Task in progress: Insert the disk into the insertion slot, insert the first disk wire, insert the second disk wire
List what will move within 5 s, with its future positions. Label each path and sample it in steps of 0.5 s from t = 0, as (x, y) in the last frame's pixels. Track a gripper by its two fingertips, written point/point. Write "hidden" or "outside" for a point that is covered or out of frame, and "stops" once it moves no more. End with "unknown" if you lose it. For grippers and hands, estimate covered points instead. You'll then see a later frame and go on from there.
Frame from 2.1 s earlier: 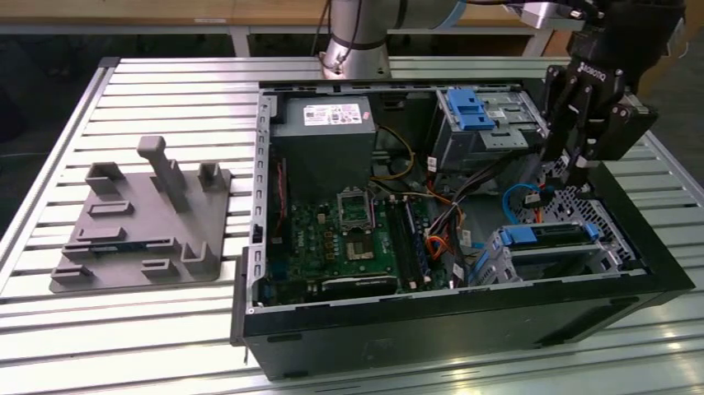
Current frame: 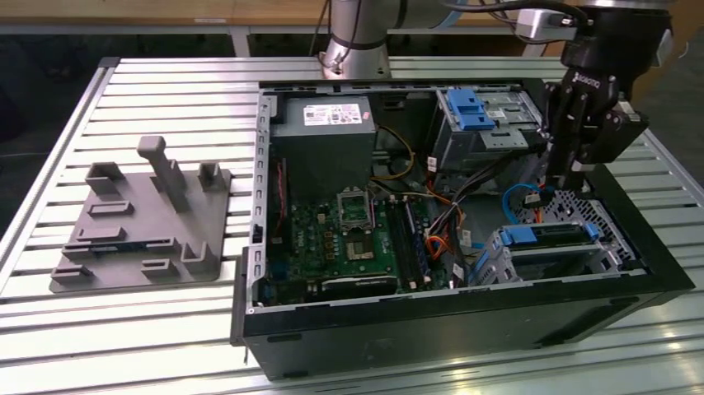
gripper: (552, 178)/(567, 191) (551, 178)/(566, 191) (552, 179)/(562, 188) (549, 177)/(559, 186) (546, 177)/(556, 185) stops

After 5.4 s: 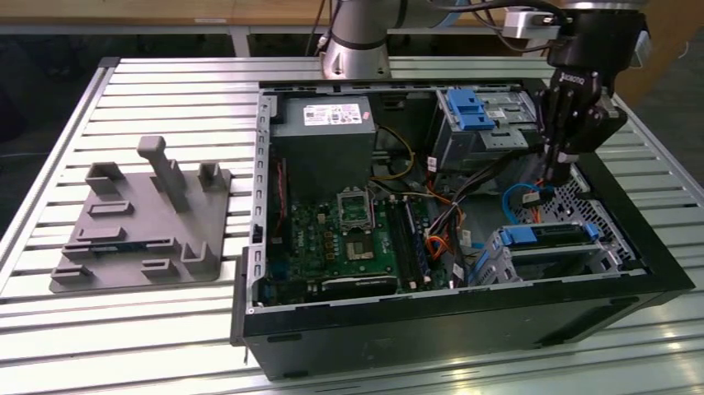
gripper: (551, 180)/(554, 183) (552, 181)/(555, 184) (553, 183)/(556, 185) (553, 183)/(556, 185) (553, 183)/(556, 186) (553, 184)/(556, 187) (554, 184)/(557, 187) (558, 190)/(561, 193) stops

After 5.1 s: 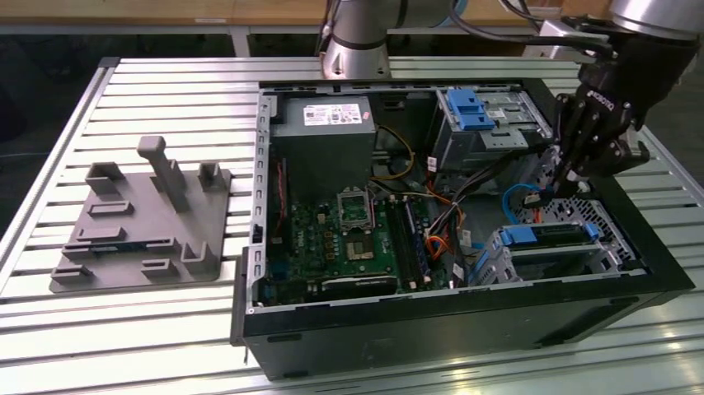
gripper: (557, 192)/(559, 195) (558, 195)/(561, 198) (560, 199)/(563, 203) (562, 202)/(565, 207) (563, 204)/(565, 208) (562, 205)/(564, 209) (562, 205)/(565, 210) (562, 205)/(565, 210) (564, 206)/(567, 210) (567, 205)/(570, 210) (570, 209)/(573, 214)

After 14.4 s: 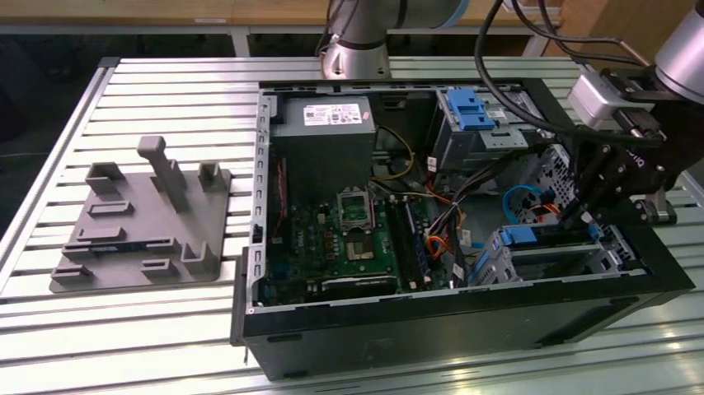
gripper: (568, 225)/(571, 230) (568, 226)/(570, 230) (567, 228)/(569, 233) (565, 224)/(572, 237) (568, 213)/(580, 233) (573, 203)/(586, 223) (574, 202)/(586, 222) (574, 202)/(586, 222) (574, 203)/(586, 222) (574, 201)/(587, 220) (569, 187)/(582, 205)

